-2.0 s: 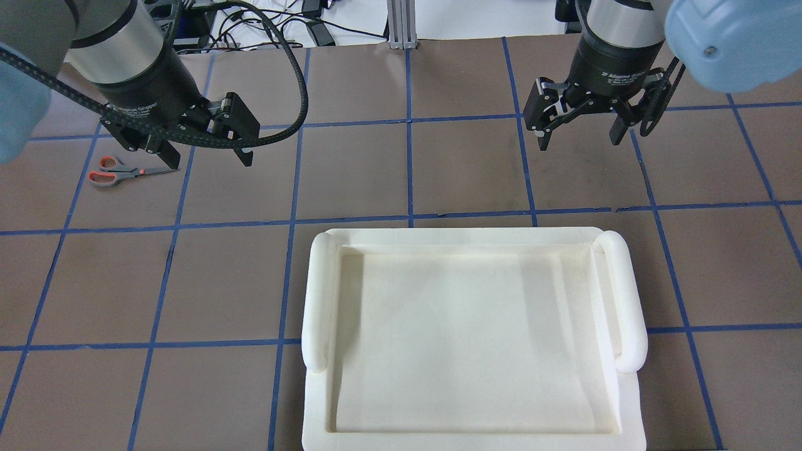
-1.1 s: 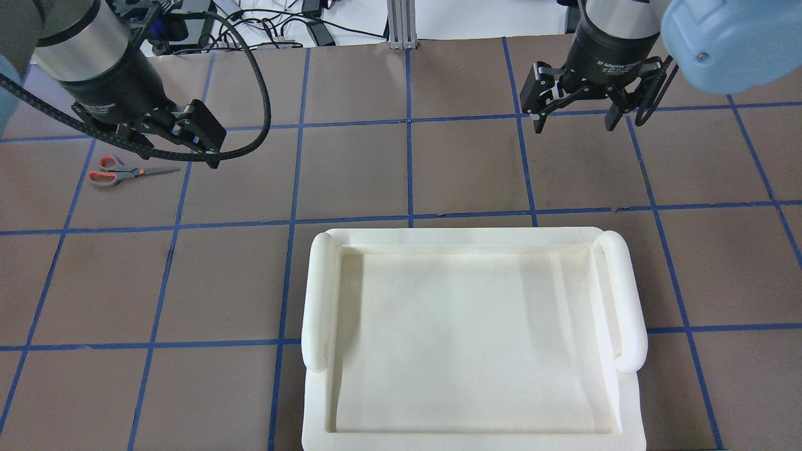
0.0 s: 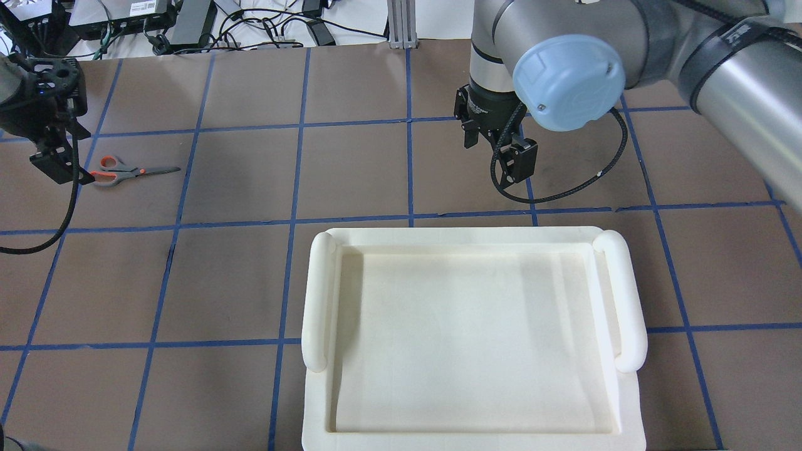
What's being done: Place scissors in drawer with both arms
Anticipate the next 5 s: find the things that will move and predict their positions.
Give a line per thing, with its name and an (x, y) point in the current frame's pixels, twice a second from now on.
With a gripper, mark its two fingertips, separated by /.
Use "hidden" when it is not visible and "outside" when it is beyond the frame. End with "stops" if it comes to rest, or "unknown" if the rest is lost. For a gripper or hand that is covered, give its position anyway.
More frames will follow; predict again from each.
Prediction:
robot's left gripper: (88, 142)/(92, 182) (105, 134)/(92, 175) (105, 154)/(90, 192) (116, 159)/(102, 195) (119, 154)/(104, 188) (125, 151)/(111, 184) (131, 154)/(115, 186) (137, 158)/(122, 189) (140, 163)/(126, 190) (137, 169)/(131, 182) (134, 162)/(127, 176)
robot's right gripper: (474, 147)/(507, 184) (453, 167)/(473, 206) (446, 179)/(456, 217) (446, 193)/(452, 231) (442, 200)/(446, 238) (446, 206)/(450, 243) (448, 209)/(452, 245) (449, 217)/(454, 252) (449, 223)/(454, 257) (449, 227)/(453, 260) (447, 230)/(452, 262)

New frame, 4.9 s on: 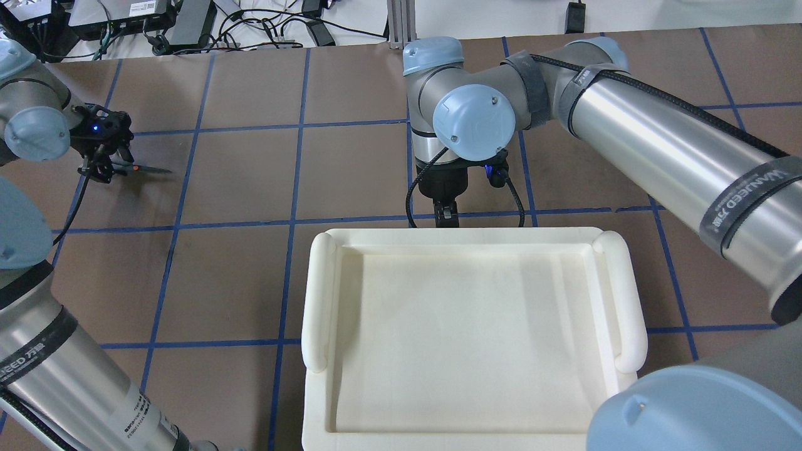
orange-handled scissors: (122, 165) (120, 153) (120, 138) (125, 126) (135, 119) (148, 118) (162, 116) stops
wooden drawer with white handle: hidden hidden (449, 278) (447, 270) (445, 259) (447, 252) (448, 245) (448, 237) (446, 229) (447, 225) (448, 221)
robot's left gripper: (134, 165)/(128, 178) (134, 148)/(128, 161) (134, 132)/(127, 146) (138, 124)/(130, 139) (149, 116)/(140, 132) (168, 110)/(158, 127) (176, 114)/(167, 131) stops
robot's right gripper: (448, 231)/(452, 263) (443, 220)/(449, 253) (438, 204)/(447, 238) (432, 190)/(443, 224) (428, 178)/(439, 212) (428, 170)/(440, 203) (430, 163)/(444, 196) (427, 154)/(441, 187) (426, 150)/(440, 183) (424, 145)/(438, 177) (427, 143)/(442, 175)

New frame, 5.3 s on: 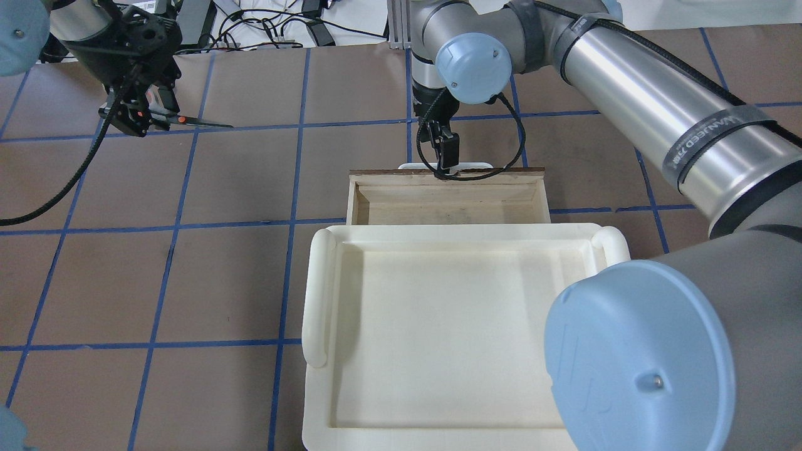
orange-handled scissors: (167, 118) (167, 118) (167, 119) (167, 119) (180, 122) (252, 145) (323, 168) (378, 182) (398, 185) (411, 199) (419, 206)
robot's left gripper: (178, 117)/(168, 134) (178, 117)/(168, 134) (178, 117)/(168, 135) (178, 117)/(169, 134) (193, 116)/(183, 134) (279, 138)/(272, 158) (350, 175)/(346, 195) (381, 180)/(379, 199) (407, 184)/(408, 203) (418, 198)/(420, 216) (424, 207)/(426, 225)
robot's right gripper: (429, 142)/(444, 173) (428, 140)/(444, 172) (432, 133)/(449, 165) (455, 107)/(483, 141) (510, 91)/(557, 120) (533, 80)/(597, 93) (519, 85)/(585, 86) (532, 92)/(598, 88) (564, 97)/(632, 94) (570, 98)/(638, 94) (569, 101)/(637, 98)

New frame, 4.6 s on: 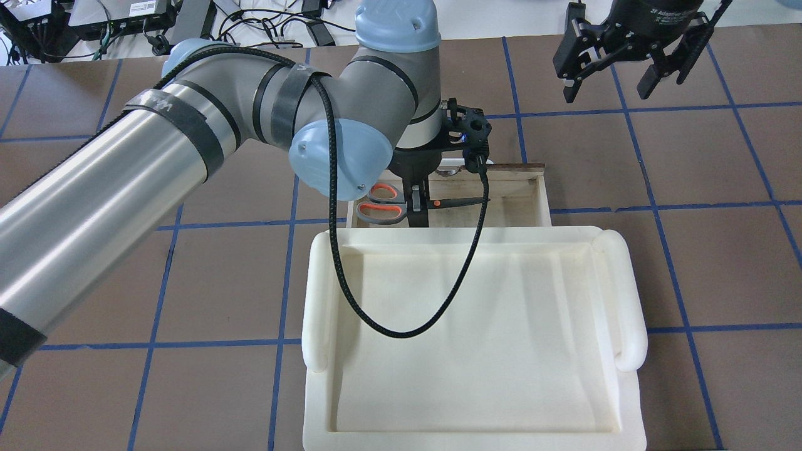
orange-handled scissors: (415, 204) (421, 207) (426, 208) (427, 210) (426, 216) (426, 221) stops
robot's left gripper: (419, 201)/(420, 220) (426, 208)/(428, 226) (431, 205)/(432, 223) (431, 208)/(433, 226) (429, 216)/(430, 233) (430, 218)/(432, 235) (431, 219)/(432, 237) (429, 207)/(433, 245) (417, 165)/(424, 214) (330, 103)/(348, 153) (197, 110)/(248, 133)

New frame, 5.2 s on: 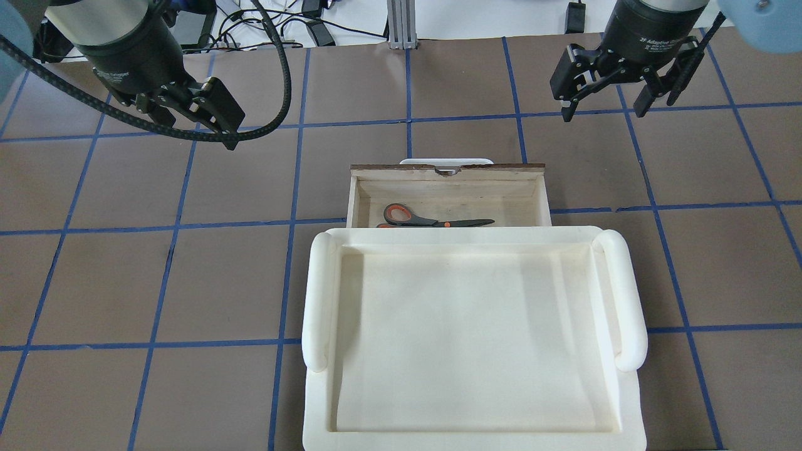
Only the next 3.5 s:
robot's left gripper: (176, 129)/(235, 144) (172, 159)/(237, 160) (172, 175)/(240, 168) (170, 171)/(238, 164) (171, 157)/(239, 149) stops

